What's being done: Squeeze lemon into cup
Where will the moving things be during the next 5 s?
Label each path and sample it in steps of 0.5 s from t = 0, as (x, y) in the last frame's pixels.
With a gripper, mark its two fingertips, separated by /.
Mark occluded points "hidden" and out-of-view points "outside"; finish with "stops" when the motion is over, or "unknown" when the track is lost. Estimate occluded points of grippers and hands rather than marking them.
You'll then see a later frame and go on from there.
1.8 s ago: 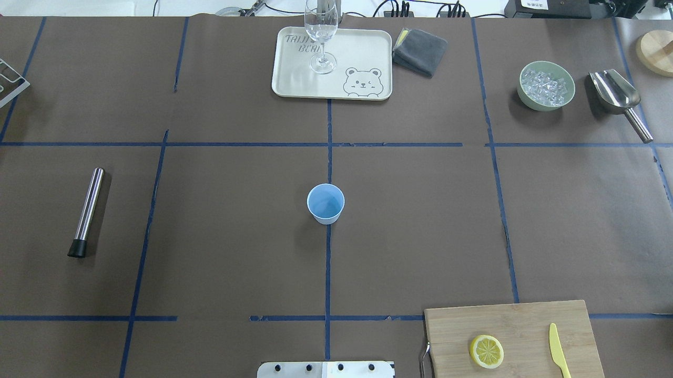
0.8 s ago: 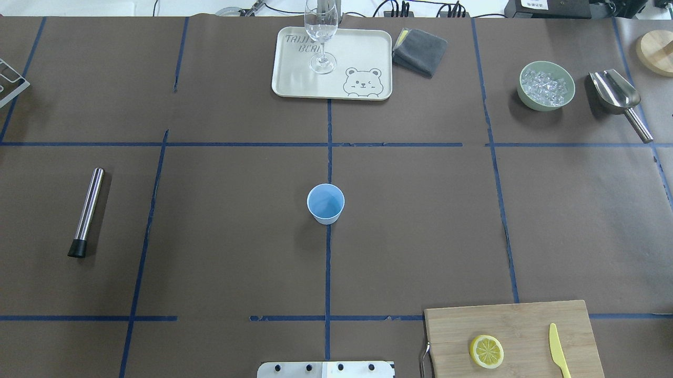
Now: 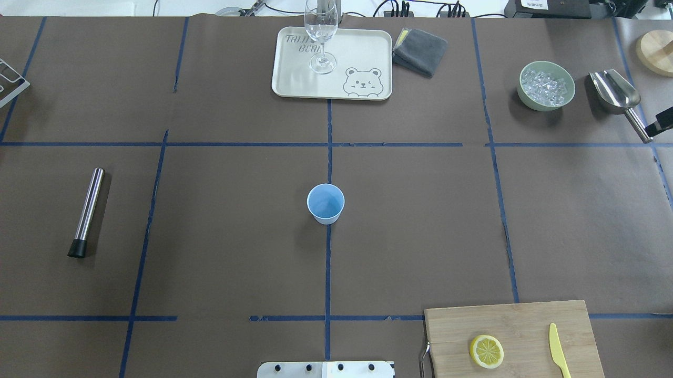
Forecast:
robot's right gripper: (649, 134)/outside (567, 184)/(601, 177) (489, 262)/(527, 255) (468, 319)/(510, 317) (471, 346)/(514, 345) (472, 358)/(515, 356) (472, 360)/(515, 358) (472, 358)/(514, 356) (470, 355)/(512, 353) (471, 353)/(506, 351) (472, 346)/(501, 346)

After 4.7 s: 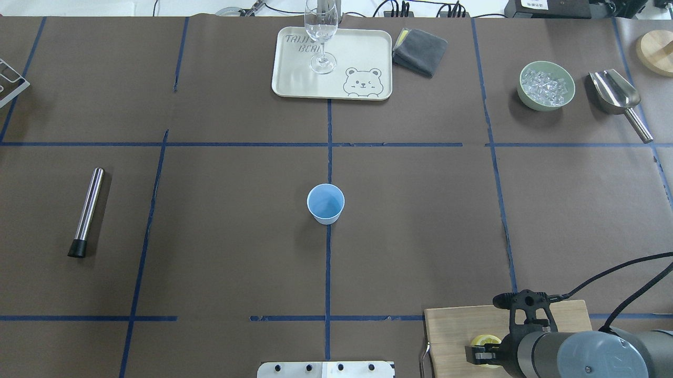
lemon slice: (487, 351) (483, 343) (479, 335) (475, 327) (438, 289) (395, 246) (353, 207) (329, 191) (327, 192) (324, 213) (325, 211)
robot's right gripper: (472, 351)/(503, 351) (472, 343)/(501, 343) (472, 338)/(501, 339) (458, 326)/(488, 327) (424, 290)/(454, 293) (379, 242)/(409, 248) (340, 203)/(370, 211) (313, 186)/(343, 195) (313, 186)/(343, 195) (311, 187)/(344, 196) (313, 174)/(352, 187)

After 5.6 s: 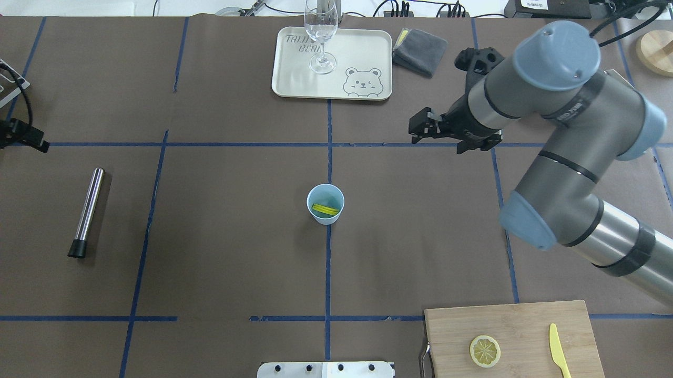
steel muddler with black tip: (87, 212) (87, 212) (89, 211) (113, 192) (137, 174) (184, 145) (267, 125) (312, 134) (318, 142) (322, 154) (326, 170)
robot's left gripper: (7, 145)/(46, 150) (71, 170)/(107, 175) (82, 185)/(115, 188) (93, 188)/(105, 190) (111, 173)/(122, 174) (193, 107)/(204, 110) (284, 83)/(295, 91) (317, 108)/(329, 116) (318, 114)/(330, 122) (321, 130)/(333, 137) (326, 146)/(337, 154)
robot's right gripper: (416, 141)/(457, 150) (468, 138)/(509, 141) (470, 139)/(511, 141) (470, 139)/(511, 142) (469, 138)/(509, 140) (475, 132)/(516, 135) (489, 123)/(530, 127) (496, 115)/(537, 120) stops

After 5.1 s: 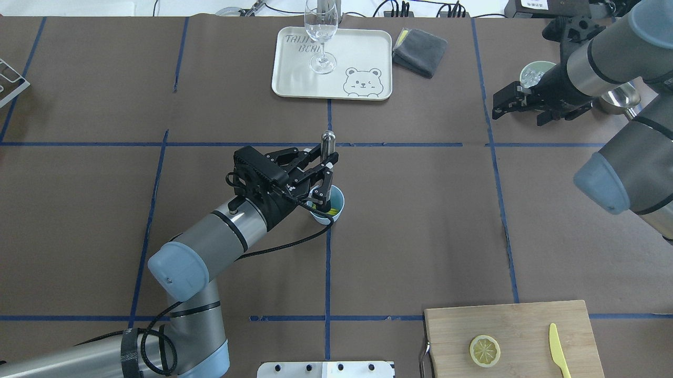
steel muddler with black tip: (326, 172) (327, 174) (327, 175) (328, 156) (309, 116) (245, 114) (168, 121) (124, 140) (93, 164) (63, 188) (63, 198)
robot's left gripper: (326, 147)/(337, 155) (327, 150)/(338, 158) (327, 151)/(338, 158) (334, 130)/(346, 139) (312, 87)/(325, 97) (250, 75)/(262, 84) (170, 83)/(181, 91) (119, 127)/(130, 132) (64, 155)/(75, 159) (56, 167)/(69, 169) (68, 176)/(80, 177)

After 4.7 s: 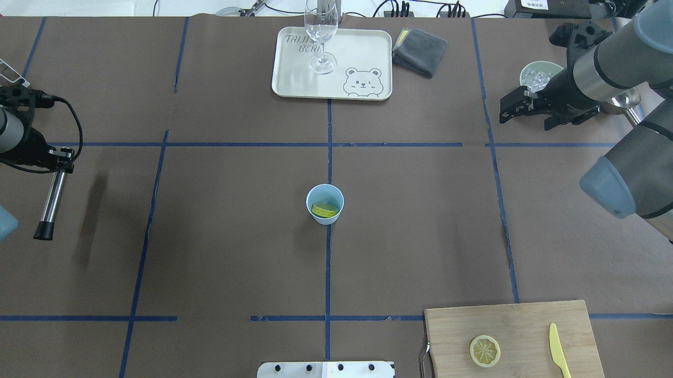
steel muddler with black tip: (54, 195) (67, 200) (80, 204) stops
robot's left gripper: (59, 169)/(72, 170) (73, 175)/(85, 176) (85, 181)/(97, 182) (87, 185)/(99, 186) (76, 182)/(108, 184) (41, 146)/(80, 153) outside outside outside stops
robot's right gripper: (502, 120)/(543, 126) (502, 120)/(543, 126) (502, 121)/(543, 127) (501, 121)/(542, 127) (500, 121)/(542, 126) (519, 127)/(560, 130) (572, 126)/(612, 127) (658, 110)/outside outside outside outside

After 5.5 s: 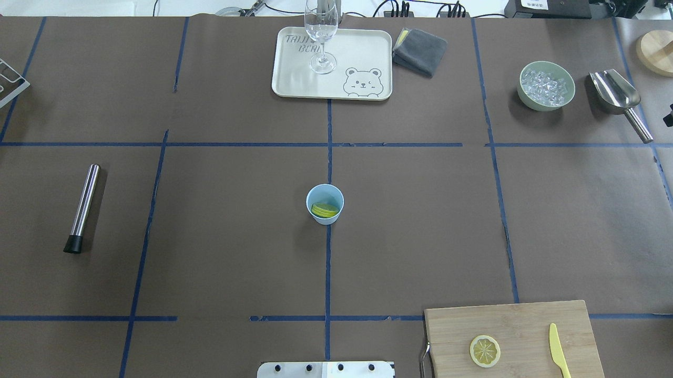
robot's right gripper: (669, 123)/outside (670, 125)/outside (668, 126)/outside (669, 128)/outside outside outside outside outside outside outside outside

